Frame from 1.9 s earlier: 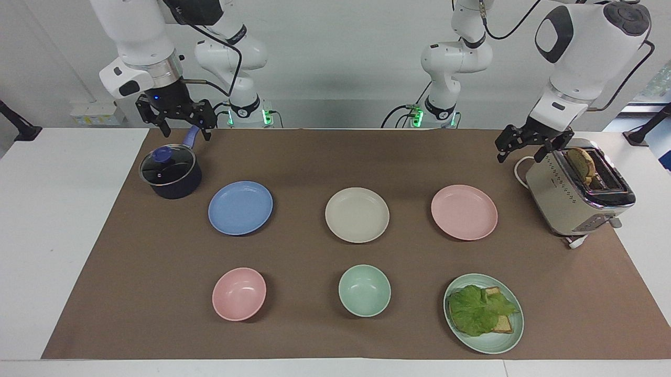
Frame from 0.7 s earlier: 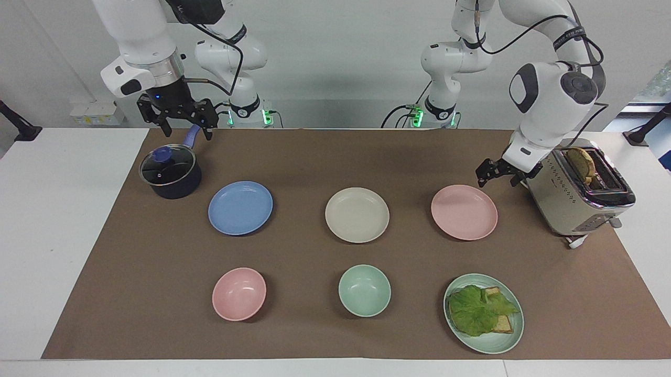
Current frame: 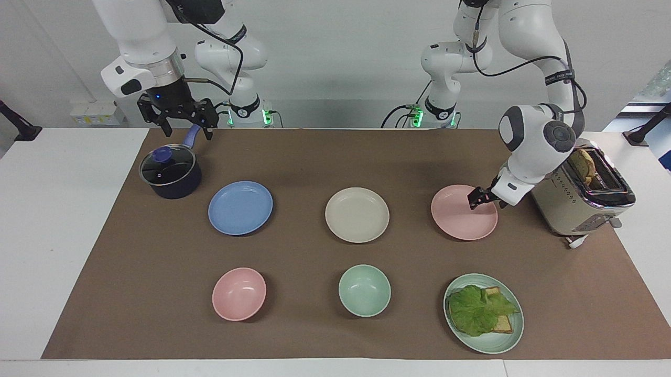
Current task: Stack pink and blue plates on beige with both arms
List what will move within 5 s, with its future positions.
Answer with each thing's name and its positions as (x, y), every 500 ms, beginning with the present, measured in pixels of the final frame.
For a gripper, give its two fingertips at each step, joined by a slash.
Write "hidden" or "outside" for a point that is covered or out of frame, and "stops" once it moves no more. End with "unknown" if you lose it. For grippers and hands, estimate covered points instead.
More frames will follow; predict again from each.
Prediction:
pink plate: (464, 212) (464, 212) (460, 213) (454, 210) (452, 197) (403, 194) (365, 207) (358, 214) stops
robot's left gripper: (474, 208)/(501, 207) (475, 210)/(501, 207) (478, 209)/(490, 208) (483, 206)/(484, 206) (484, 191)/(485, 191) (433, 185)/(435, 185) (394, 202)/(395, 201) (390, 205)/(410, 201) (450, 200)/(478, 195) (489, 176)/(521, 174) (500, 155)/(534, 154)
robot's right gripper: (171, 134)/(208, 137) (171, 134)/(208, 137) (171, 134)/(208, 137) (171, 134)/(208, 137) (171, 134)/(208, 137) (171, 134)/(208, 137) (171, 134)/(208, 137) (170, 134)/(207, 137) (158, 138)/(194, 141) (165, 169)/(198, 169) (187, 193)/(216, 193)

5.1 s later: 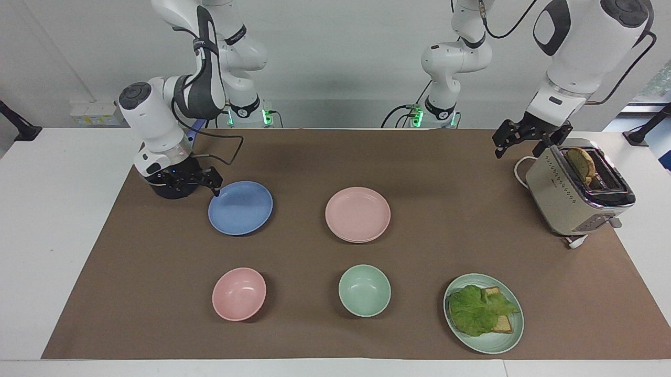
blue plate: (240, 207) (240, 207) (241, 207) (251, 208) (276, 203) (329, 206) (351, 210) (355, 212) stops
robot's right gripper: (188, 195)/(217, 194) (200, 203)/(223, 203) (209, 205)/(226, 205) (218, 206)/(219, 206) (242, 201)/(242, 200) (296, 203)/(297, 203) (322, 208)/(323, 207) (322, 208)/(323, 208) (313, 209)/(333, 208) (254, 204)/(283, 205) (189, 169)/(220, 174)

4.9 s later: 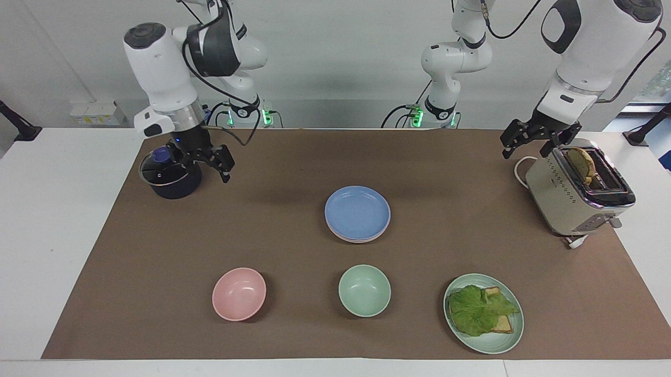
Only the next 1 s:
robot's right gripper: (197, 177)/(228, 182) (160, 136)/(195, 144) (161, 138)/(197, 145)

